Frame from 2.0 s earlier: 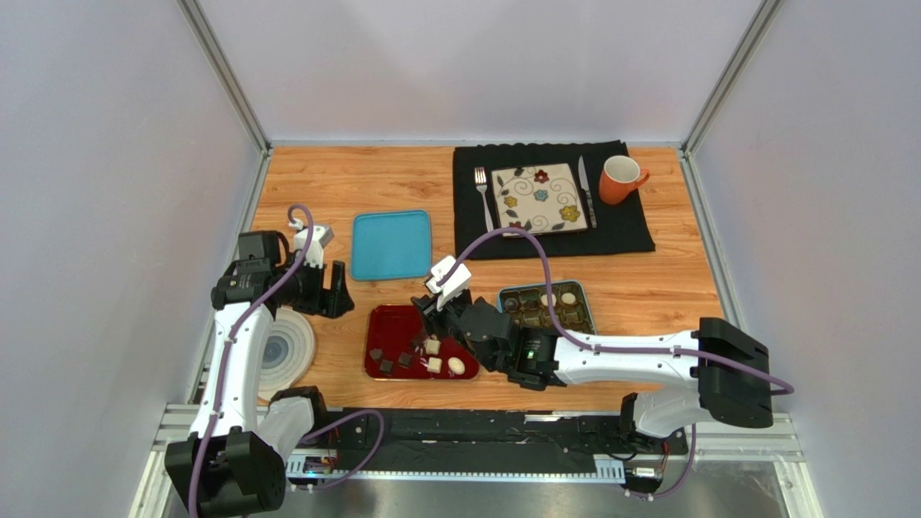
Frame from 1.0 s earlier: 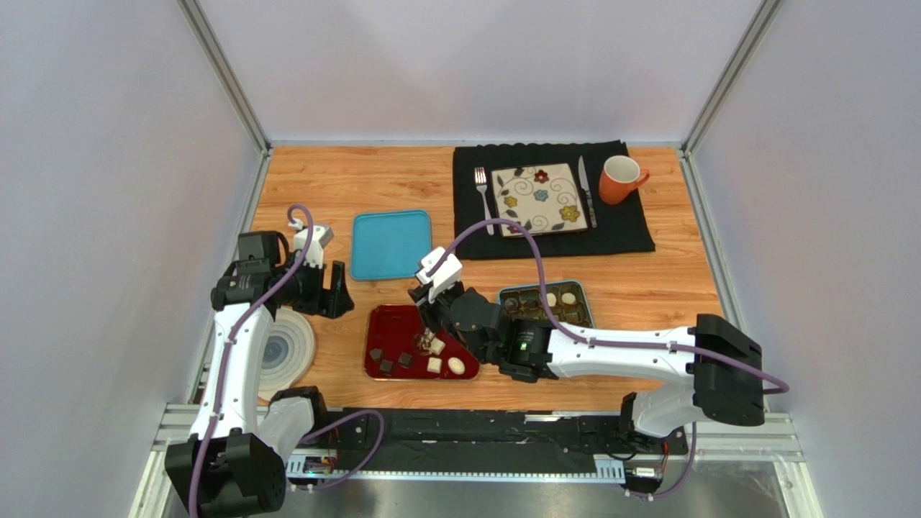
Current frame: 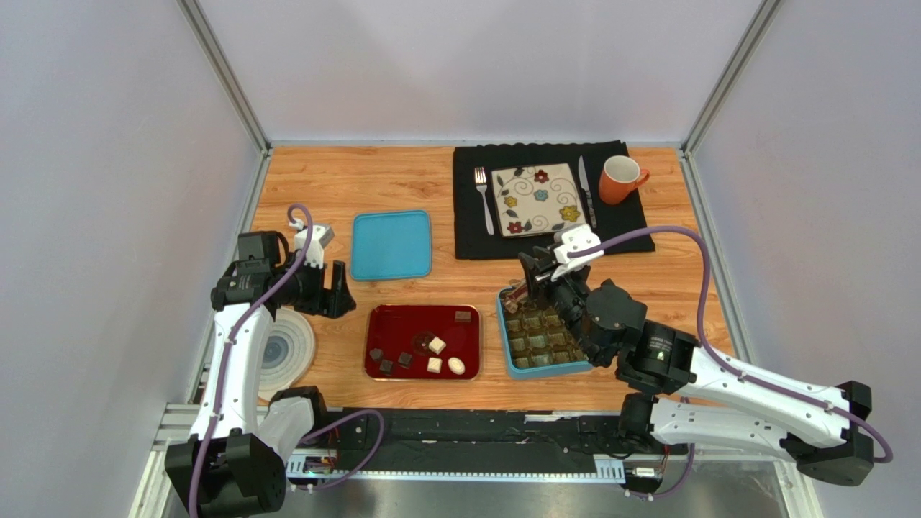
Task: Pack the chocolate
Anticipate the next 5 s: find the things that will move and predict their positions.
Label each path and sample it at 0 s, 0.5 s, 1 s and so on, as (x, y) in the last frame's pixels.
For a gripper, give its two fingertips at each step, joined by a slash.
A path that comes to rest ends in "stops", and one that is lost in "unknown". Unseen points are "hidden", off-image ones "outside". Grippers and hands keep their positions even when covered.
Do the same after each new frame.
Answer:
metal tongs: (527, 283) (530, 292) (523, 298) (522, 295) (524, 292) (529, 291) (516, 280) (471, 301) (444, 311) stops
robot's right gripper: (521, 256)/(530, 251) (523, 265)/(533, 261) (516, 269)/(525, 266) (516, 266)/(525, 263) (513, 264)/(528, 258) (518, 261)/(527, 257) (519, 229)/(528, 225) (448, 269)/(455, 263) (422, 277)/(430, 271) (418, 277)/(426, 271) (415, 280)/(425, 273)

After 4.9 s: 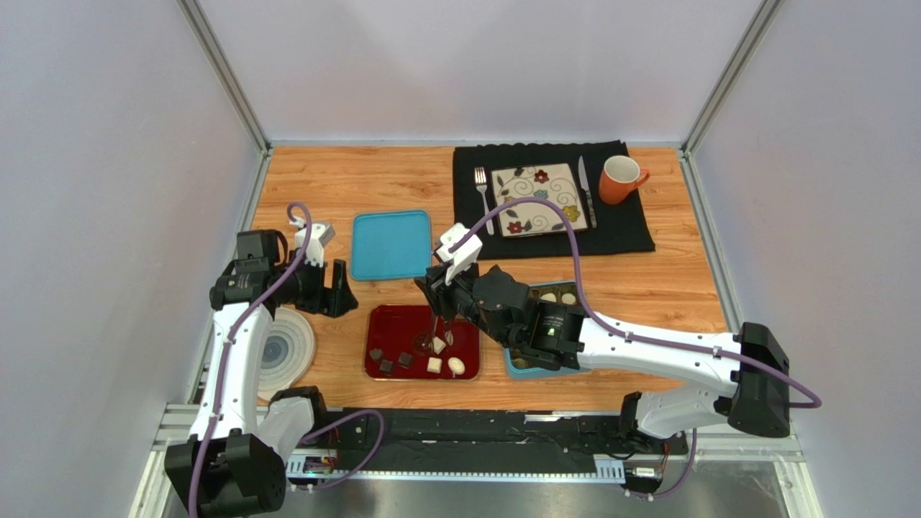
metal tongs: (439, 314) (437, 314) (435, 312) (435, 309) (436, 309) (435, 307) (435, 308) (440, 309) (457, 294) (520, 268) (541, 277)
white square chocolate: (437, 345) (439, 345) (439, 344) (439, 342) (439, 342) (439, 342) (440, 342) (445, 342) (457, 326) (510, 297) (531, 309)
robot's right gripper: (416, 280)/(425, 273) (413, 282)/(422, 275) (409, 277)/(416, 272) (408, 272)/(415, 267) (407, 272)/(417, 265) (409, 269)/(419, 262) (408, 274)/(417, 267) (414, 274)/(421, 268) (436, 254)/(444, 249) (515, 218)/(524, 215) (533, 232)/(542, 229)

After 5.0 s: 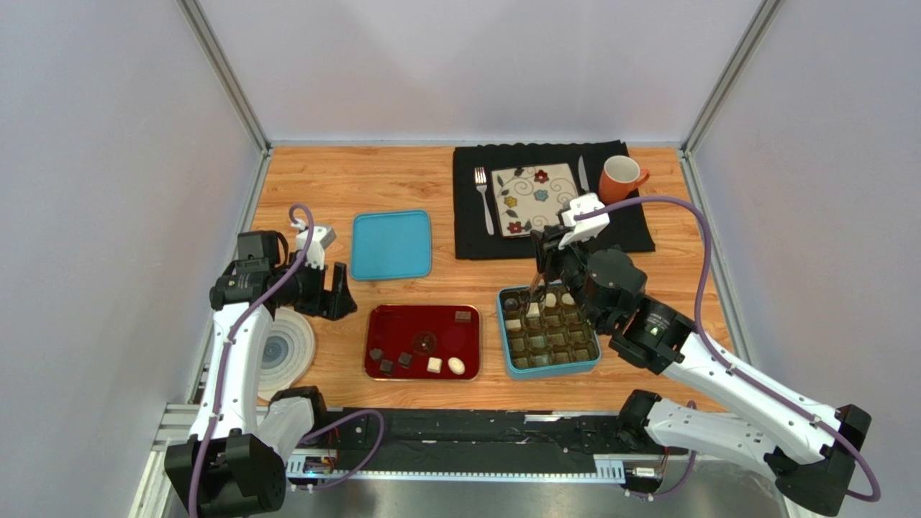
metal tongs: (543, 278) (543, 279) (547, 276) (544, 276) (494, 282) (464, 288) (457, 289) (455, 289) (461, 288) (506, 280) (491, 289)
robot's right gripper: (533, 232)/(541, 229) (532, 235)/(541, 232) (536, 237)/(545, 234) (533, 239)/(542, 235) (477, 233)/(485, 229) (441, 246)/(449, 241) (435, 247)/(448, 240) (438, 245)/(446, 241) (442, 246)/(449, 242) (498, 224)/(505, 222) (479, 245)/(486, 241)

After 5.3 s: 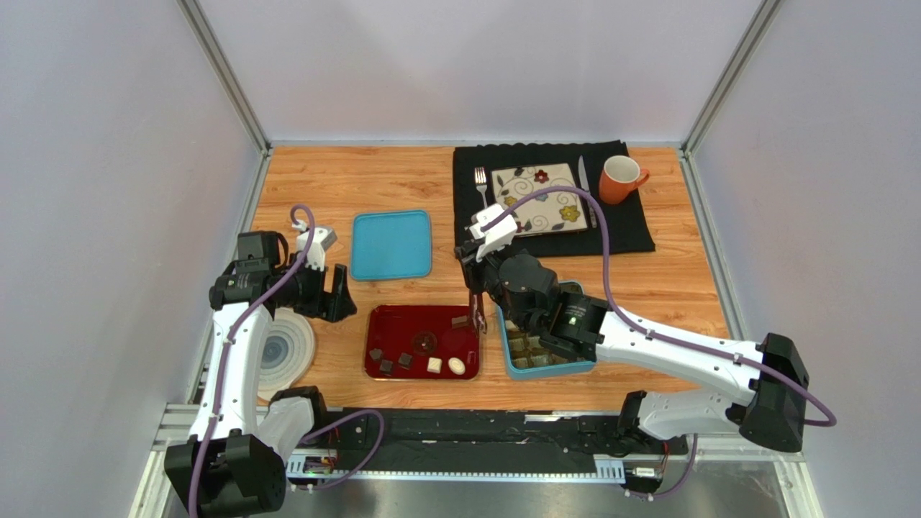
metal tongs: (476, 295) (462, 290) (452, 293) (431, 292) (423, 283) (429, 273) (429, 273) (429, 273) (428, 268) (426, 253) (422, 238)
brown rectangular chocolate: (459, 322) (460, 322) (461, 321) (448, 332) (433, 344) (426, 350) stops
robot's left gripper: (327, 301)/(356, 309) (327, 301)/(355, 309) (327, 301)/(355, 310) (328, 300)/(356, 308) (331, 298)/(359, 304) (329, 300)/(357, 306) (324, 296)/(352, 299) (318, 291)/(346, 290) (319, 290)/(347, 290) (335, 273)/(356, 279) (367, 274)/(376, 304)
robot's right gripper: (456, 250)/(462, 246) (442, 240)/(448, 237) (439, 241)/(449, 235) (441, 239)/(446, 237) (422, 256)/(428, 252) (415, 259)/(418, 256) (420, 284)/(425, 278) (418, 275)/(426, 267) (420, 283)/(420, 283) (417, 226)/(417, 226) (412, 244)/(412, 244)

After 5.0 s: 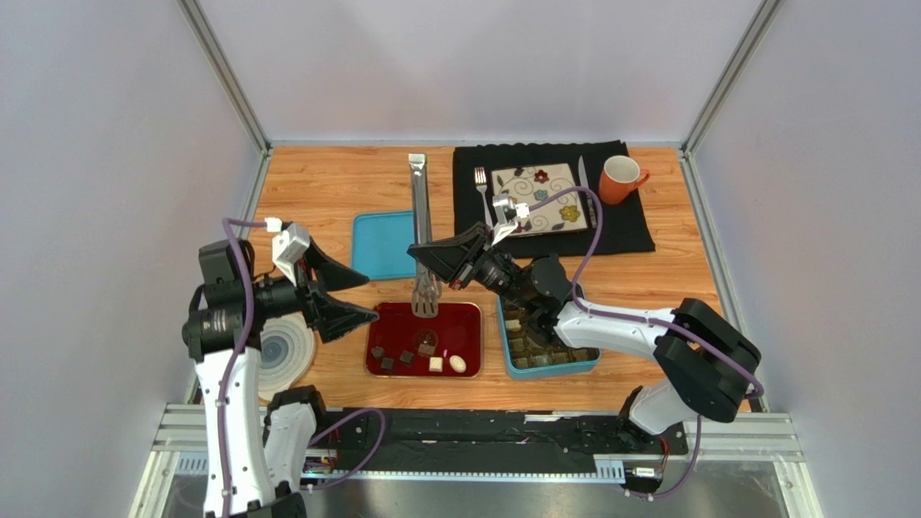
metal tongs: (422, 236) (391, 233) (375, 223) (371, 213) (374, 203) (390, 207) (422, 230) (423, 234) (421, 235) (428, 235) (469, 233)
robot's left gripper: (368, 278)/(377, 309) (371, 275)/(376, 294) (370, 274)/(376, 293) (377, 284)/(377, 288) (377, 277)/(377, 277) (398, 301)/(398, 301) (407, 305)/(407, 305) (408, 309)/(408, 309) (407, 311)/(407, 311) (412, 296)/(404, 321) (397, 268)/(393, 299)
robot's right gripper: (409, 247)/(409, 247) (377, 248)/(377, 248) (361, 236)/(361, 236) (353, 227)/(353, 227) (376, 248)/(377, 232) (429, 260)/(433, 212) (432, 271)/(432, 233) (407, 254)/(405, 221) (396, 248)/(398, 234) (403, 242)/(403, 240) (443, 230)/(444, 227)

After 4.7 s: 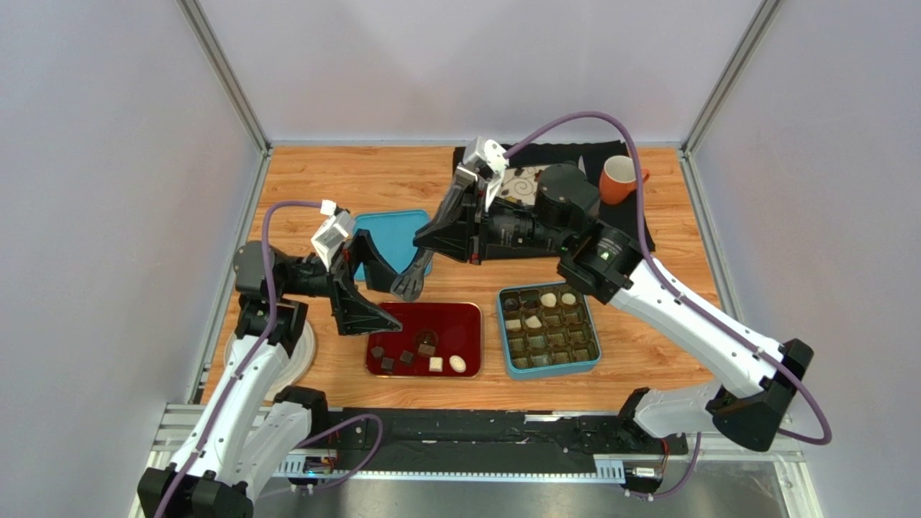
metal tongs: (436, 235) (500, 232) (450, 291) (420, 313) (419, 317) stops
robot's left gripper: (412, 289)/(402, 321) (378, 260)/(380, 279) (350, 295)/(375, 298) (340, 314)/(369, 319) (340, 314)/(368, 320) (339, 315)/(368, 322) (338, 314)/(367, 321) (338, 312)/(367, 320) (338, 299)/(367, 308) stops
robot's right gripper: (417, 236)/(418, 234) (474, 232)/(475, 229) (429, 301)/(430, 298) (404, 310)/(406, 307) (402, 317)/(408, 307) (404, 323)/(411, 311) stops

